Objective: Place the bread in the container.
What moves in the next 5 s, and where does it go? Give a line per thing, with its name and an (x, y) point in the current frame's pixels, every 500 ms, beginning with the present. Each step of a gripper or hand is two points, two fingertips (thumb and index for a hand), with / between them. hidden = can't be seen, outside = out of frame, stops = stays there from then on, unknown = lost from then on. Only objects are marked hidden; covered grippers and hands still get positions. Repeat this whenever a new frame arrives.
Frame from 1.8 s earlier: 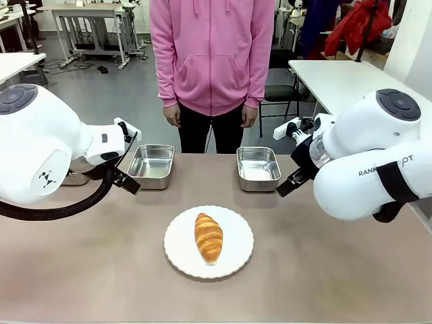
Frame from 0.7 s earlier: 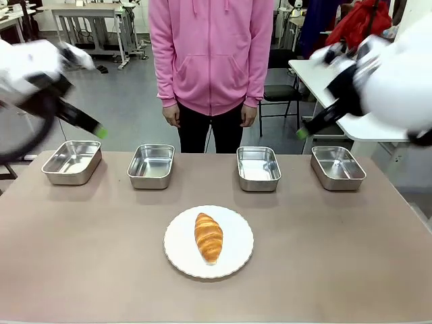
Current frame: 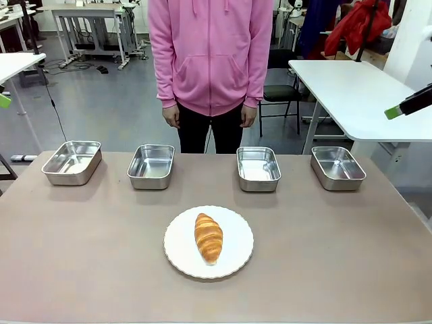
robot's left gripper: (5, 104)/outside (5, 99)/outside outside outside outside outside stops
robot's right gripper: (408, 105)/(386, 115) (409, 100)/(386, 111) outside/(424, 92) outside/(421, 86) (422, 90)/(409, 98) stops

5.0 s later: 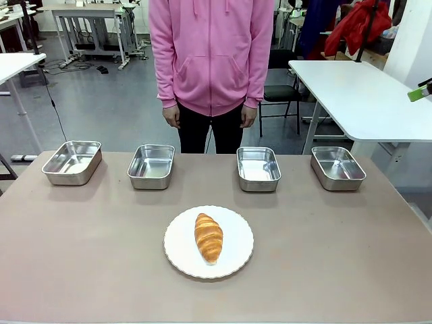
hand on the left: (178, 125)/(180, 128) (178, 125)/(180, 128) (178, 125)/(180, 128) (178, 126)/(180, 129) (178, 125)/(180, 129) (178, 125)/(180, 128) (174, 128)/(172, 132) (166, 135)/(158, 140) (164, 137)/(157, 146) stops
hand on the right: (243, 124)/(241, 128) (243, 124)/(241, 128) (242, 124)/(240, 128) (242, 124)/(240, 128) (242, 124)/(240, 127) (242, 124)/(240, 127) (244, 123)/(242, 127) (248, 122)/(247, 126) (260, 123)/(258, 126) (275, 125)/(272, 129) (276, 128)/(273, 132)

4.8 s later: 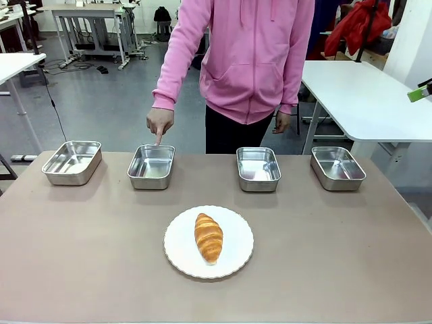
hand on the right: (277, 129)/(273, 133) (276, 126)/(273, 130) (249, 123)/(248, 127) (247, 122)/(245, 126) (244, 121)/(242, 124) stops
robot's left gripper: outside outside (42, 76)/(33, 71) (131, 146)/(102, 135) (175, 203)/(144, 192) (173, 196)/(141, 185) (205, 208)/(173, 200) (223, 217)/(190, 216) (223, 226)/(188, 226) (224, 233)/(190, 234) (227, 237)/(193, 239)

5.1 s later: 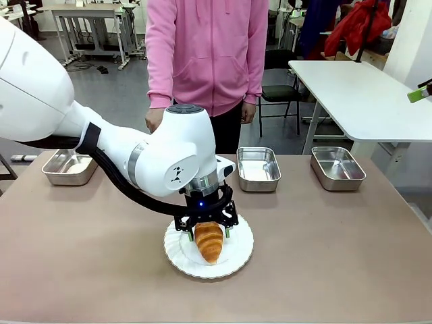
golden croissant: (209, 238) (209, 238) (209, 238) (202, 224) (161, 163) (136, 140) (140, 145) (142, 149) (147, 152) (150, 156) (151, 160)
robot's left gripper: (227, 238)/(194, 240) (219, 242)/(202, 242) (219, 241)/(204, 241) (217, 234)/(202, 234) (176, 165)/(162, 165) (150, 145)/(138, 145) (152, 144)/(140, 145) (153, 153)/(142, 153) (159, 157)/(149, 157) (165, 157)/(143, 157) (165, 155)/(143, 155)

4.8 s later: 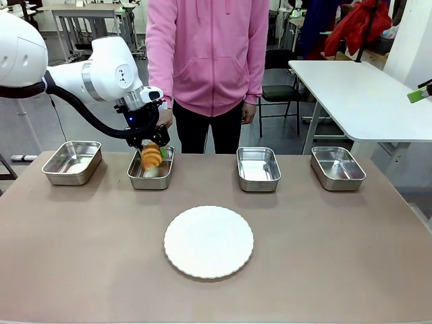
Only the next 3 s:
golden croissant: (151, 156) (151, 166) (158, 169) stops
hand on the left: (163, 133)/(157, 145) (163, 133)/(157, 145) (163, 133)/(157, 145) (168, 131)/(165, 139) (172, 128)/(171, 134) (175, 124)/(174, 128) (178, 122)/(177, 124)
robot's left gripper: (164, 157)/(145, 157) (165, 155)/(143, 155) (166, 156)/(143, 155) (163, 146)/(140, 145) (138, 150)/(111, 147) (121, 178)/(91, 174) (121, 185)/(92, 183)

